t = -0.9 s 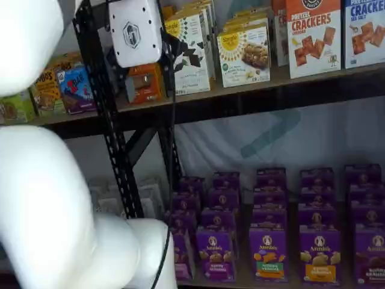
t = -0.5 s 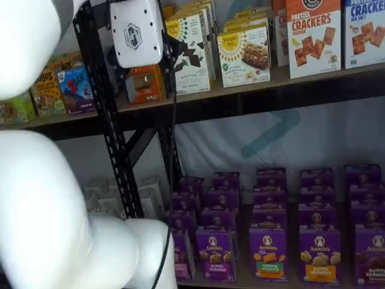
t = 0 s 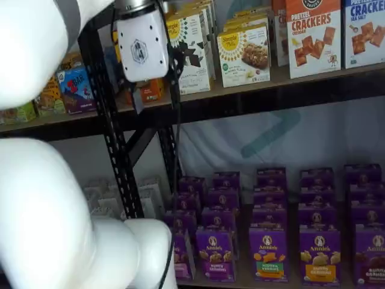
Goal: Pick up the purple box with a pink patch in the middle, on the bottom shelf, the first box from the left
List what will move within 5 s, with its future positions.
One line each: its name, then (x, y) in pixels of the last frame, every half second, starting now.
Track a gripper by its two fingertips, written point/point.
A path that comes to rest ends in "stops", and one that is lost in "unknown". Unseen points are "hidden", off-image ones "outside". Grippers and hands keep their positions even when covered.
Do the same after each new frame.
gripper: (141, 108)/(174, 105) (146, 129)/(178, 127) (151, 154)/(182, 154) (156, 176)/(186, 176) (158, 196)/(186, 197) (161, 219)/(188, 221) (162, 236)/(188, 239) (161, 246)/(186, 248) (159, 249)/(182, 251) (161, 244)/(184, 246) (165, 238)/(187, 240)

